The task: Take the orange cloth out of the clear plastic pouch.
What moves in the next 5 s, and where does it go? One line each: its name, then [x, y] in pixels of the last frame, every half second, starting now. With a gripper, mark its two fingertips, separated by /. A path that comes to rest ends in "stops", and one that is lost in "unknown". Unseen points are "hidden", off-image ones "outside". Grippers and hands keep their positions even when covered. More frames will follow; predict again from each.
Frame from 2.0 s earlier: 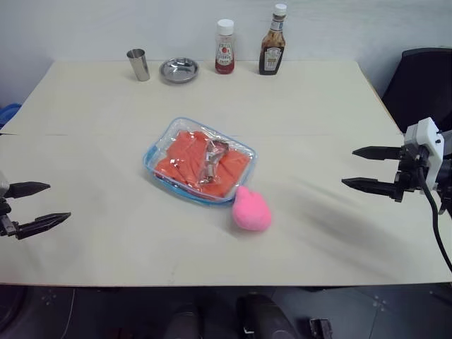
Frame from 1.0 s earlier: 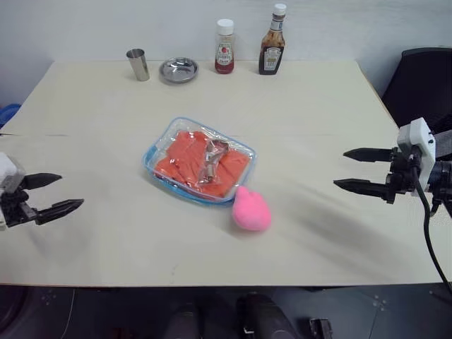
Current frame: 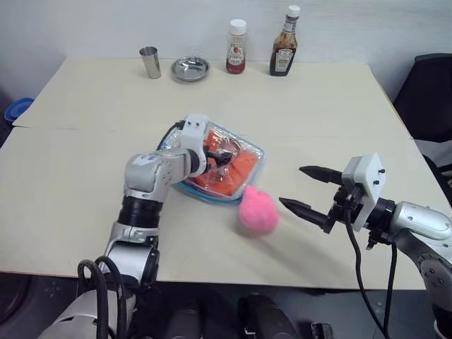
clear plastic pouch with blue trim: [209, 160] [209, 160] [202, 160] [204, 160] [205, 159] [208, 158] [210, 158] [216, 162] [236, 174] [232, 177] [230, 177]
orange cloth: [210, 162] [210, 162] [204, 162] [206, 162] [207, 162] [210, 161] [212, 160] [217, 164] [236, 174] [233, 177] [232, 177]
pink plush keychain: [258, 210] [257, 210] [252, 210] [254, 210] [255, 210] [260, 210] [261, 209] [271, 210] [312, 219] [313, 225] [308, 224]
brown strap in plastic wrapper: [221, 160] [223, 161] [104, 172] [58, 197] [52, 207] [56, 207] hidden hidden [71, 204] [76, 205] hidden
left gripper: [230, 154]/[232, 157] [229, 160]/[228, 170] [108, 167]/[108, 173] [52, 189]/[53, 193] [37, 181]/[56, 185] [150, 151]/[151, 171] [172, 158]/[169, 169] [178, 167]/[177, 175] [204, 182]/[203, 191] [195, 184]/[195, 204] [186, 180]/[192, 205]
right gripper: [299, 169]/[278, 198] [293, 172]/[273, 202] [259, 170]/[249, 206] [244, 172]/[240, 210] [249, 173]/[245, 210] [265, 175]/[255, 210] [273, 174]/[260, 207] [275, 177]/[262, 211] [285, 181]/[271, 214] [318, 190]/[296, 213] [333, 201]/[310, 210]

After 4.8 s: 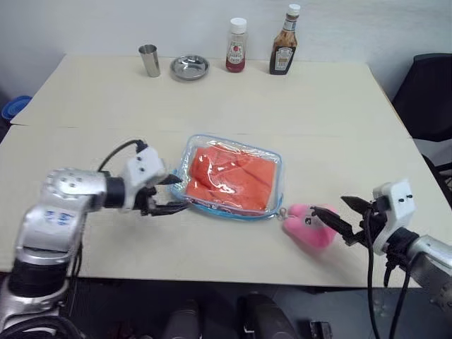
pink plush keychain: [310, 225] [306, 222] [298, 233] [286, 251] [275, 245] [270, 246] [264, 246] [260, 244] [259, 246] [253, 245] [227, 231]
left gripper: [182, 180]/[191, 205] [191, 179]/[194, 206] [202, 179]/[201, 208] [231, 192]/[228, 221] [265, 219]/[259, 245] [265, 235]/[261, 247] [264, 244]/[261, 248] [262, 244]/[260, 247] [261, 246]/[258, 249] [254, 245]/[252, 248] [226, 230]/[224, 233]
right gripper: [340, 197]/[311, 208] [322, 208]/[309, 214] [304, 228]/[302, 232] [286, 243]/[284, 247] [271, 234]/[269, 240] [267, 229]/[266, 245] [267, 213]/[268, 236] [263, 200]/[266, 223] [251, 207]/[253, 227] [250, 214]/[250, 225] [258, 215]/[259, 221]

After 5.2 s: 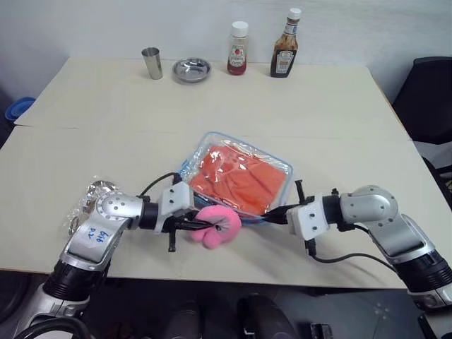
clear plastic pouch with blue trim: [236, 179] [238, 184] [229, 199] [229, 199] [230, 200] [230, 200] [232, 198] [241, 188] [246, 188] [249, 186] [250, 185]
orange cloth: [237, 179] [239, 185] [230, 198] [230, 198] [231, 198] [231, 198] [232, 197] [242, 189] [244, 188] [247, 186] [248, 184]
pink plush keychain: [217, 225] [165, 206] [146, 220] [147, 216] [148, 215] [148, 215] [150, 217] [164, 215] [170, 218] [176, 218] [179, 218]
left gripper: [215, 224]/[213, 227] [164, 205]/[163, 208] [147, 219]/[146, 222] [130, 167]/[140, 184] [177, 190]/[177, 217] [195, 212]/[189, 240] [191, 218]/[189, 222] [208, 194]/[208, 198] [215, 201]/[214, 205] [221, 202]/[220, 206] [224, 202]/[223, 206]
right gripper: [261, 215]/[263, 219] [270, 222]/[271, 225] [276, 222]/[280, 230] [281, 206]/[282, 236] [278, 211]/[277, 245] [278, 216]/[275, 249] [278, 218]/[276, 251] [269, 210]/[265, 235] [251, 211]/[249, 218] [254, 209]/[251, 218] [253, 203]/[251, 210]

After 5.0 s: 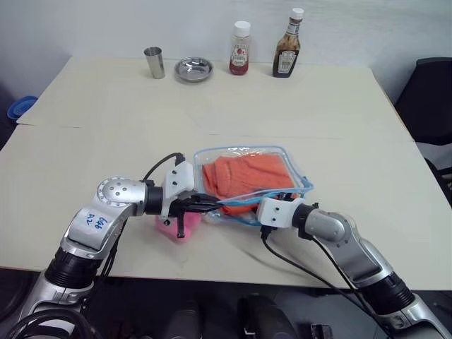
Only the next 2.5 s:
clear plastic pouch with blue trim: [250, 185] [258, 183] [238, 170] [216, 166] [221, 172] [224, 177]
orange cloth: [248, 184] [259, 188] [288, 215] [322, 211] [336, 201] [347, 193]
pink plush keychain: [179, 218] [197, 201] [183, 198] [170, 209] [166, 209] [163, 210]
left gripper: [224, 202]/[223, 206] [242, 177]/[241, 181] [210, 172]/[210, 175] [185, 185]/[185, 190] [181, 183]/[184, 198] [152, 173]/[159, 194]
right gripper: [253, 203]/[251, 210] [259, 209]/[261, 215] [301, 228]/[302, 232] [345, 217]/[343, 222] [371, 201]/[357, 219] [417, 196]/[398, 221]

